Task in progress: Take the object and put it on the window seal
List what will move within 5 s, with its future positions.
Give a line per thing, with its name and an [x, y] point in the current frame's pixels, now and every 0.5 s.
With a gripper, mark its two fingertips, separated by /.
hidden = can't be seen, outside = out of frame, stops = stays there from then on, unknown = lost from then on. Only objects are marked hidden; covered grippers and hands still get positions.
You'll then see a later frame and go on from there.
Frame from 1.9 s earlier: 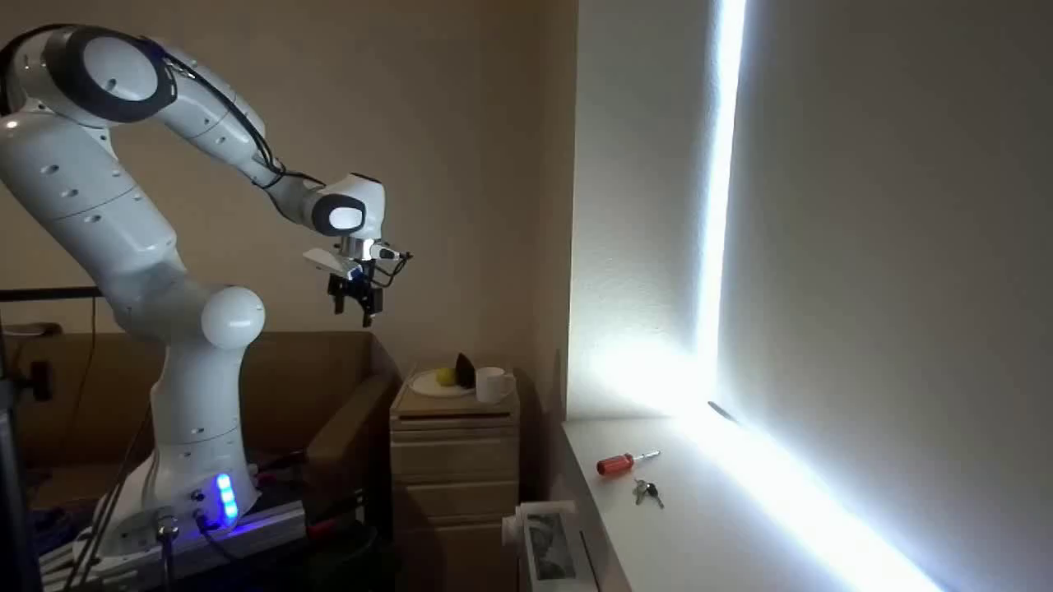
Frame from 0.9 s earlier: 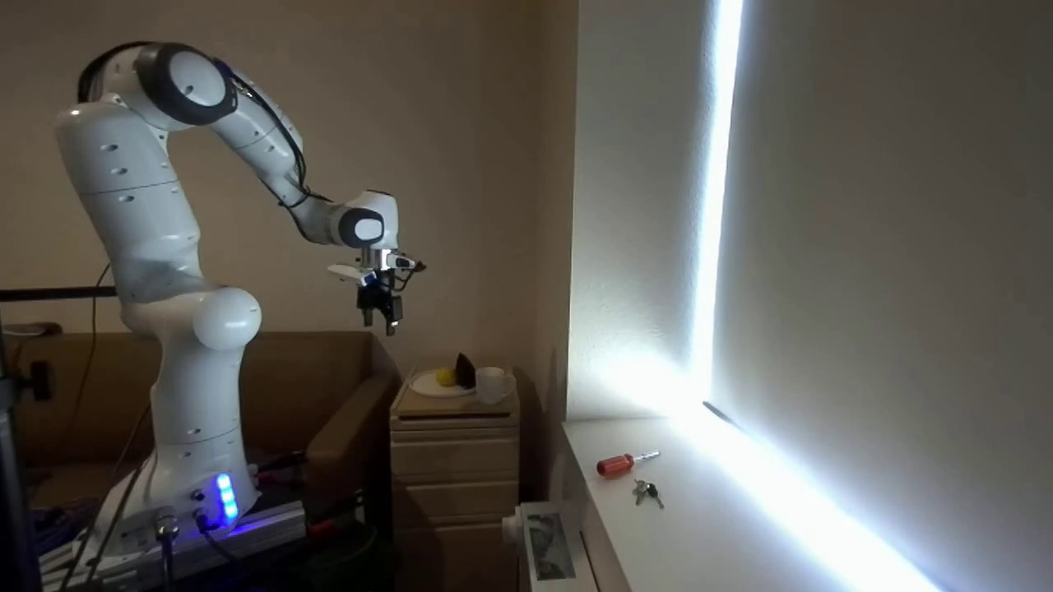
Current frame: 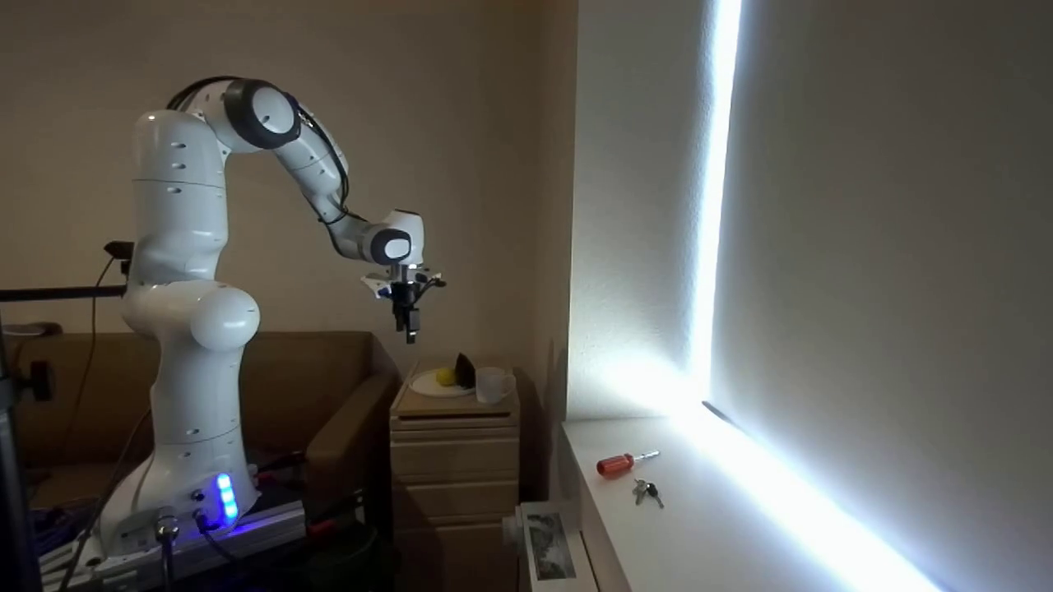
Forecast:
black sock: [467, 372] [467, 372] [467, 372] [467, 372] [467, 372] [467, 372] [467, 372] [467, 372] [470, 370] [479, 345] [489, 315]
gripper: [412, 342]/[401, 332] [420, 329]/[417, 315] [427, 336]/[430, 322] [437, 337]/[446, 323] [452, 353]/[467, 340] [457, 363]/[476, 351] [453, 366]/[473, 357] [456, 373]/[468, 367] [469, 366]/[471, 365] [466, 334]/[467, 333] [475, 286]/[476, 285]

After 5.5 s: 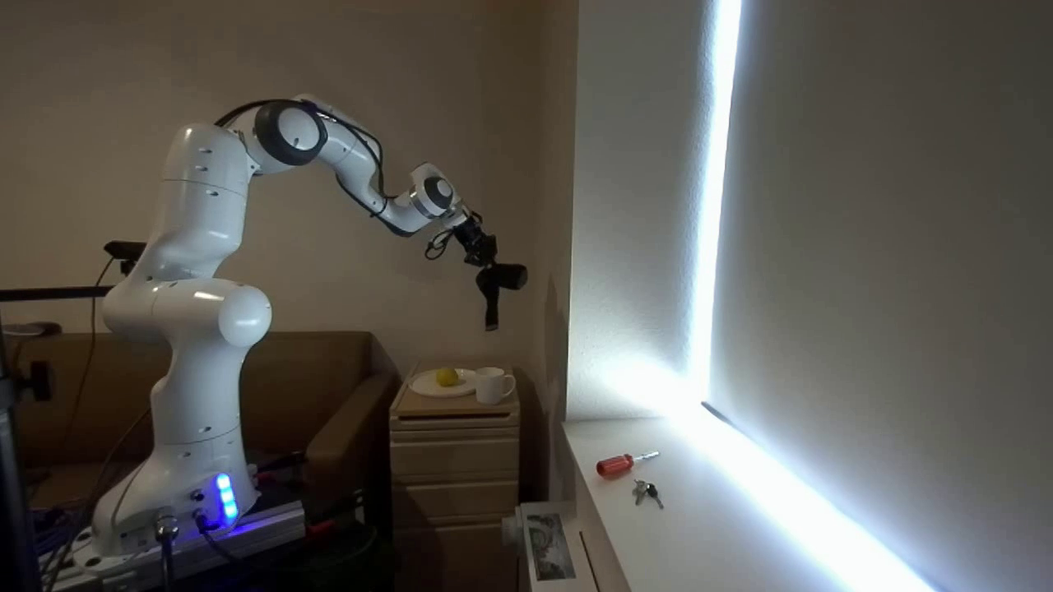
black sock: [498, 288] [497, 324] [495, 360] [527, 361] [564, 356] [601, 351] [616, 361] [628, 374] [621, 379] [628, 400] [634, 434]
gripper: [497, 271]/[498, 270] [488, 267]/[490, 266] [496, 320]/[498, 319] [496, 345]/[498, 344] [543, 331]/[545, 330] [599, 319]/[601, 318] [611, 324]/[612, 324] [619, 349]/[620, 350] [609, 357]/[610, 357] [618, 383]/[620, 384] [608, 401]/[617, 412]

